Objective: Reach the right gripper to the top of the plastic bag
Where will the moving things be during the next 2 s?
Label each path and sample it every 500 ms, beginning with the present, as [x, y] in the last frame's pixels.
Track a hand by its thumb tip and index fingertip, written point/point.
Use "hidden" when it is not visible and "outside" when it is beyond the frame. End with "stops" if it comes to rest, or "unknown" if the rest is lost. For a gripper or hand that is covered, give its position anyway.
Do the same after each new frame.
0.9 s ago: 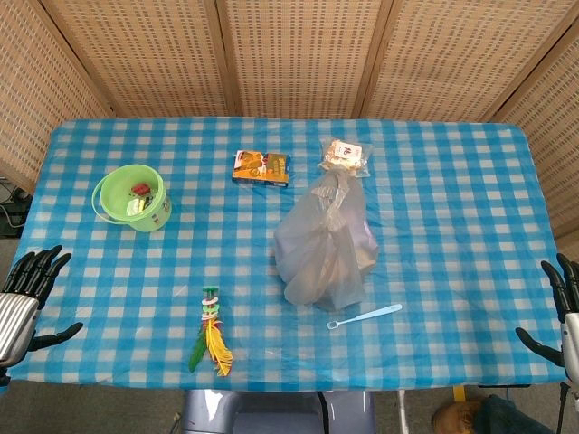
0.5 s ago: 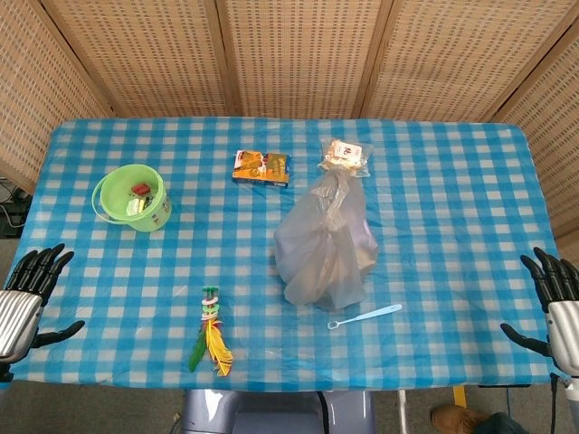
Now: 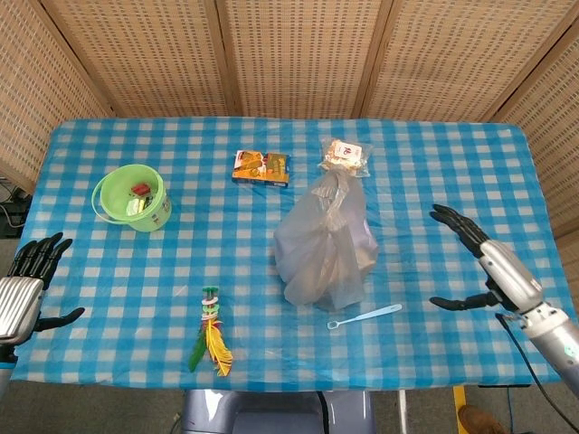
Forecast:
left robot hand: [83, 309]/[71, 241] [76, 297]/[59, 227] [71, 294]/[52, 225] [71, 292]/[51, 223] [68, 290]/[47, 222]
right robot hand: [431, 299]/[431, 213] [357, 278]/[339, 197] [320, 272]/[299, 203] [282, 246]/[264, 192] [265, 245]/[252, 210]

